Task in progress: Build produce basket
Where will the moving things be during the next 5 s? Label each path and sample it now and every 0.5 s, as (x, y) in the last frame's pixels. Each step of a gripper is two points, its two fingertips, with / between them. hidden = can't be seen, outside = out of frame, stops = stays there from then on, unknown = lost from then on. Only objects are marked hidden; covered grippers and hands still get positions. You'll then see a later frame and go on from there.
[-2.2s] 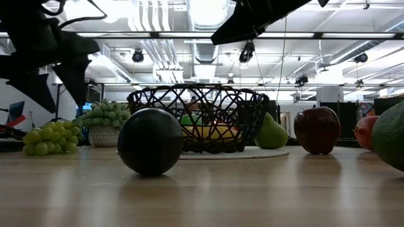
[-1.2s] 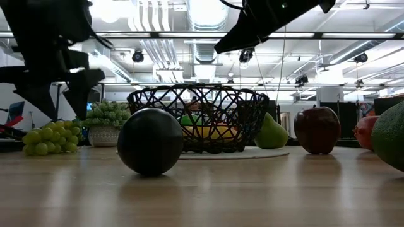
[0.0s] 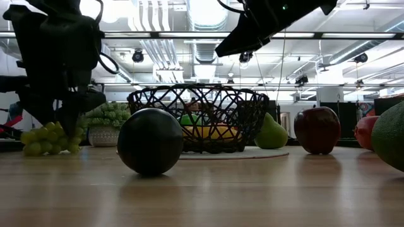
green grape bunch: (53, 138) (49, 137) (58, 124) (56, 77) (61, 58) (62, 55) (64, 55) (85, 64) (121, 53) (164, 52) (223, 91)
robot's left gripper: (55, 132)/(69, 135) (56, 130)/(61, 131) (65, 107)/(67, 108) (63, 59)/(64, 58) (76, 36)/(76, 35) (81, 34)/(82, 33) (83, 33)/(84, 32) (83, 34)/(84, 32) (96, 14)/(96, 7) outside outside
robot's right gripper: (216, 52)/(218, 55) (216, 53)/(218, 56) (218, 54)/(218, 58) (211, 21)/(207, 34) (154, 21)/(155, 38) (109, 47)/(115, 58) (106, 47)/(109, 51) (107, 48)/(107, 48) (123, 25)/(123, 26) (186, 19)/(186, 19) (218, 73)/(219, 73)

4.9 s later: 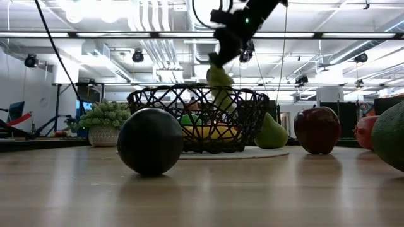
green grape bunch: (221, 88) (234, 107) (235, 108) (238, 114) (240, 117) stops
robot's right gripper: (216, 68)/(216, 68) (234, 90)/(235, 90) (234, 93)/(234, 93) (240, 90)/(241, 90) (239, 68)/(242, 69) (256, 48)/(257, 51) (273, 51)/(277, 54) (298, 79)/(305, 79) (304, 105)/(306, 100) (311, 117)/(315, 111) (311, 123)/(317, 120)

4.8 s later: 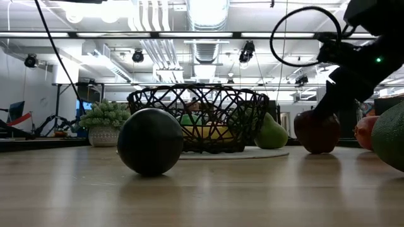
dark red apple: (317, 131) (312, 131) (308, 114) (279, 43) (233, 49) (187, 76) (166, 103) (165, 112) (165, 120) (164, 125) (164, 125)
robot's right gripper: (312, 121)/(317, 116) (310, 124)/(315, 122) (306, 104)/(311, 102) (278, 25)/(284, 33) (221, 1)/(227, 15) (176, 63)/(188, 69) (161, 93)/(175, 97) (163, 102)/(177, 106) (164, 103)/(181, 107) (161, 87)/(175, 90) (167, 82)/(168, 82)

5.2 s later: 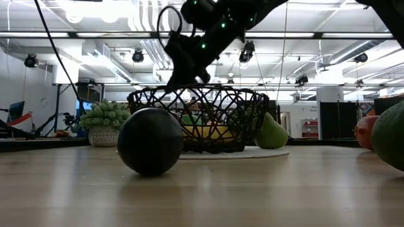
dark red apple: (164, 125) (164, 125) (173, 123) (181, 120) (181, 120) (180, 120) (179, 121) (179, 122) (179, 122) (182, 123) (184, 123)
black wire basket: (198, 118) (198, 118) (198, 118) (190, 118) stops
round white mat: (203, 153) (203, 153) (203, 153) (195, 153) stops
yellow banana: (205, 133) (205, 133) (205, 133) (196, 133) stops
robot's left gripper: outside outside outside outside outside (111, 12)/(116, 6) (164, 64)/(164, 60) (174, 89)/(175, 88) (178, 110)/(176, 112) (177, 114)/(174, 116) (171, 114)/(170, 115)
robot's right gripper: (167, 92)/(167, 93) (170, 110)/(170, 110) (184, 115)/(184, 115) (212, 124)/(212, 124) (196, 103)/(196, 103) (186, 77)/(186, 77) (227, 55)/(227, 55) (243, 47)/(243, 47) (243, 57)/(243, 57) (242, 63)/(242, 63) (242, 63)/(242, 63)

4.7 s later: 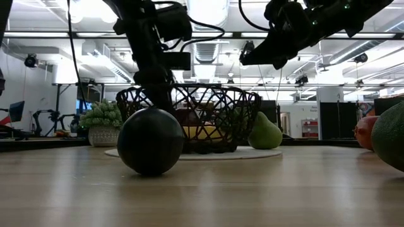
dark red apple: (184, 123) (184, 123) (190, 120) (196, 118) (197, 95) (198, 64) (194, 91) (190, 118) (189, 123) stops
robot's left gripper: (171, 116)/(169, 118) (176, 112)/(176, 114) (183, 117)/(183, 121) (185, 118)/(186, 121) (186, 102)/(187, 105) (191, 47)/(194, 46) (185, 36)/(189, 32) (170, 77)/(172, 78) (172, 100)/(172, 100) (169, 107)/(169, 107) (171, 104)/(171, 104)
robot's right gripper: (242, 63)/(242, 63) (242, 63)/(242, 63) (242, 63)/(242, 63) (243, 64)/(243, 64) (244, 66)/(244, 66) (237, 44)/(237, 44) (239, 26)/(239, 26) (233, 57)/(234, 59) (212, 99)/(212, 99) (207, 111)/(207, 111) (208, 119)/(208, 119)

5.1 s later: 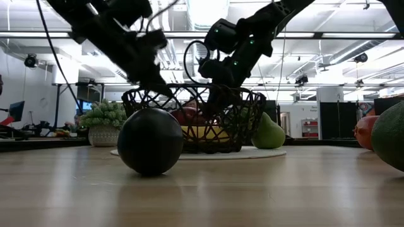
green grape bunch: (237, 120) (237, 120) (237, 120) (237, 120) (231, 120) stops
dark red apple: (187, 122) (165, 124) (164, 124) (163, 124) (156, 121) (156, 121) (157, 123) stops
yellow banana: (199, 133) (199, 133) (199, 133) (199, 133) (192, 133) stops
robot's left gripper: (173, 95)/(173, 95) (156, 32)/(156, 32) (148, 54)/(148, 54) (104, 93)/(104, 93) (111, 98)/(111, 98) (116, 96)/(116, 96) (118, 93)/(118, 93) stops
robot's right gripper: (204, 118)/(204, 118) (184, 101)/(184, 101) (193, 111)/(193, 111) (185, 133)/(185, 133) (169, 115)/(169, 115) (166, 106)/(166, 106) (165, 111)/(165, 111) (159, 103)/(159, 103) (165, 116)/(165, 116) (170, 115)/(170, 115) (178, 116)/(178, 116)

